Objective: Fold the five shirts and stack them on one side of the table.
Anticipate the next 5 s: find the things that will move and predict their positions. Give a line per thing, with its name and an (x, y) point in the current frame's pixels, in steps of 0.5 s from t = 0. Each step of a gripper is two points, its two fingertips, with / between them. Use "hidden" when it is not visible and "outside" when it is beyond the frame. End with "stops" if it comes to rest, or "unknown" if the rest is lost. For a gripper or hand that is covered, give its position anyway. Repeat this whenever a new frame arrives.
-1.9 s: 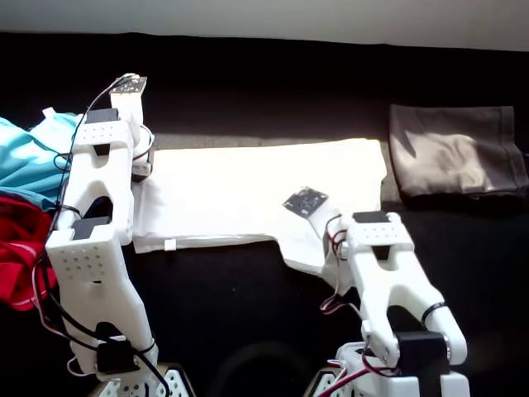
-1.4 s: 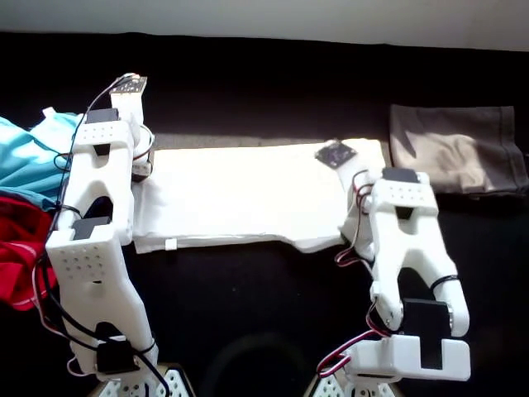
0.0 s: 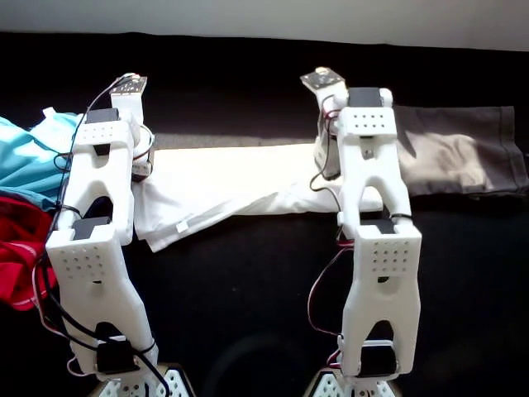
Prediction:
left gripper: (137, 182)/(131, 184) (137, 182)/(131, 184) (137, 182)/(131, 184) (116, 190)/(106, 192) (130, 199)/(108, 202) (144, 207)/(111, 211) (153, 219)/(114, 222) (157, 224)/(118, 227) (161, 221)/(123, 225) (166, 216)/(127, 222) (169, 219)/(139, 221)
right gripper: (337, 173)/(350, 170) (351, 161)/(372, 158) (285, 169)/(305, 164) (248, 198)/(267, 189) (291, 181)/(312, 175) (335, 165)/(357, 160) (362, 177)/(385, 174) (369, 190)/(392, 188) (369, 191)/(392, 189) (369, 191)/(392, 189) (376, 190)/(399, 188)

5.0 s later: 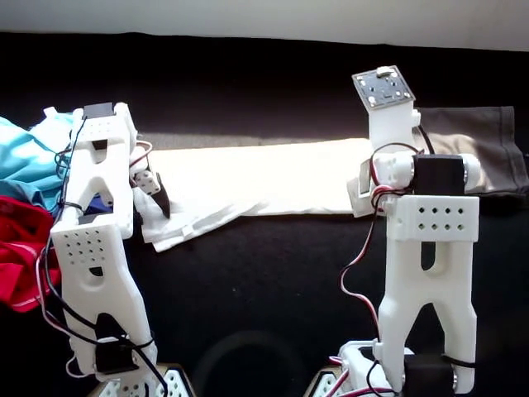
white shirt: (252, 184) (250, 185) (272, 180) (295, 175) (317, 170) (315, 174) (312, 177) stops
left gripper: (169, 219)/(139, 221) (151, 220)/(144, 221) (215, 205)/(208, 205) (279, 190)/(272, 188) (342, 175)/(336, 172) (330, 191)/(316, 184) (318, 206)/(297, 196) (266, 186)/(242, 181) (195, 209)/(170, 208) (161, 241)/(137, 242) (159, 246)/(136, 248)
right gripper: (376, 190)/(399, 188) (388, 222)/(412, 220) (395, 251)/(418, 252) (402, 281)/(424, 285) (409, 310)/(430, 317) (409, 310)/(430, 317) (409, 310)/(430, 317) (408, 280)/(430, 286) (389, 230)/(411, 233) (359, 194)/(387, 193) (346, 191)/(376, 189)

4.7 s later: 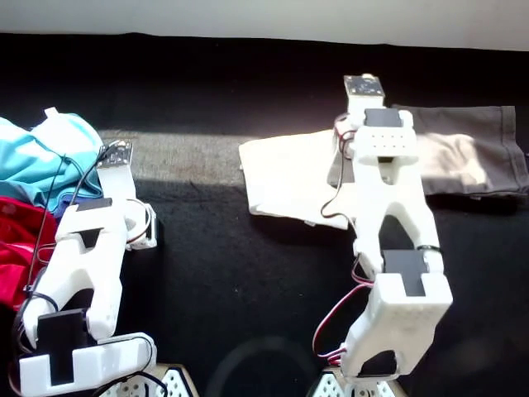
white shirt: (312, 178) (312, 178) (314, 175) (335, 172) (334, 173) (321, 174) (320, 174) (320, 174) (327, 174) (332, 173) (332, 173)
left gripper: (159, 246)/(136, 248) (159, 246)/(136, 248) (159, 246)/(136, 248) (159, 246)/(136, 248) (159, 246)/(136, 248) (159, 246)/(136, 248) (159, 246)/(136, 248) (159, 246)/(136, 248) (159, 246)/(136, 248) (161, 237)/(138, 240) (224, 218)/(200, 215)
right gripper: (348, 186)/(379, 184) (344, 194)/(374, 192) (363, 184)/(378, 184) (401, 165)/(410, 167) (395, 177)/(412, 179) (338, 178)/(357, 176) (326, 210)/(346, 206) (332, 198)/(354, 194) (347, 207)/(366, 204) (371, 190)/(390, 188) (384, 200)/(404, 200)

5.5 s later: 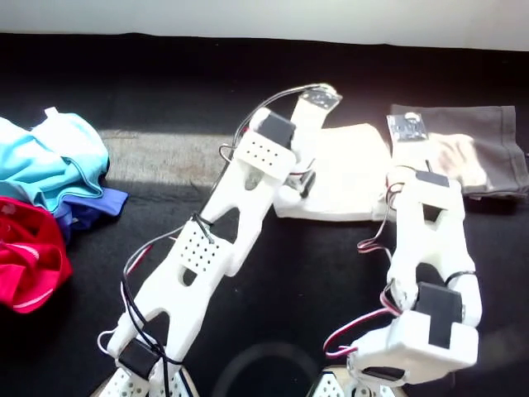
left gripper: (303, 198)/(278, 186) (300, 204)/(276, 193) (296, 210)/(275, 199) (294, 212)/(272, 202) (295, 210)/(270, 197) (280, 192)/(263, 184) (275, 205)/(259, 197) (260, 218)/(247, 211) (224, 194)/(209, 189) (181, 179)/(166, 176) (153, 173)/(139, 172)
right gripper: (394, 218)/(415, 221) (398, 196)/(419, 200) (401, 174)/(423, 178) (397, 160)/(419, 164) (382, 158)/(403, 160) (376, 157)/(397, 158) (376, 157)/(397, 158) (376, 157)/(397, 158) (367, 151)/(389, 151) (364, 151)/(388, 151) (363, 160)/(381, 160)

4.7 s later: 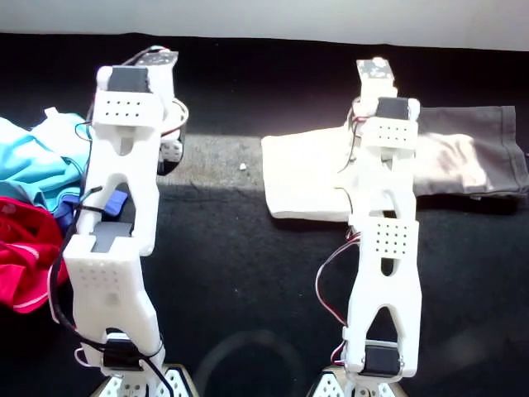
white shirt: (329, 174) (329, 175) (331, 175) (371, 155) (422, 143) (457, 146) (464, 151) stops
left gripper: (162, 175)/(148, 174) (147, 171)/(134, 170) (136, 163)/(123, 164) (128, 159)/(116, 160) (126, 159)/(113, 160) (126, 159)/(113, 160) (126, 159)/(113, 160) (113, 162)/(100, 165) (49, 177)/(33, 186) (21, 225)/(2, 244) (30, 262)/(15, 279)
right gripper: (365, 153)/(388, 153) (363, 164)/(376, 164) (368, 162)/(376, 162) (405, 127)/(412, 128) (452, 115)/(459, 118) (489, 129)/(496, 132) (502, 142)/(509, 146) (508, 145)/(517, 149) (506, 143)/(521, 150) (497, 130)/(518, 139) (485, 123)/(507, 131)

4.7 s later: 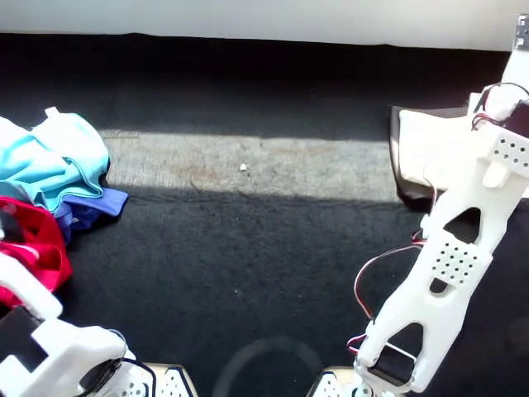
red shirt: (29, 252) (28, 252) (43, 231) (66, 203) (167, 220) (188, 254) (193, 262) (190, 262) (189, 263) (189, 264) (186, 265)
left gripper: (22, 241)/(2, 269) (36, 276)/(23, 285) (94, 239)/(85, 244) (169, 205)/(163, 203) (292, 206)/(286, 200) (177, 255)/(150, 244) (137, 282)/(107, 272) (148, 284)/(118, 272) (131, 290)/(112, 282) (108, 297)/(100, 294) (103, 299)/(96, 296)
right gripper: (487, 120)/(508, 128) (484, 125)/(507, 133) (448, 179)/(470, 186) (414, 228)/(437, 234) (407, 238)/(431, 244) (405, 237)/(429, 242) (377, 196)/(400, 195) (284, 181)/(307, 174) (239, 192)/(262, 181) (212, 208)/(235, 193) (198, 227)/(221, 210)

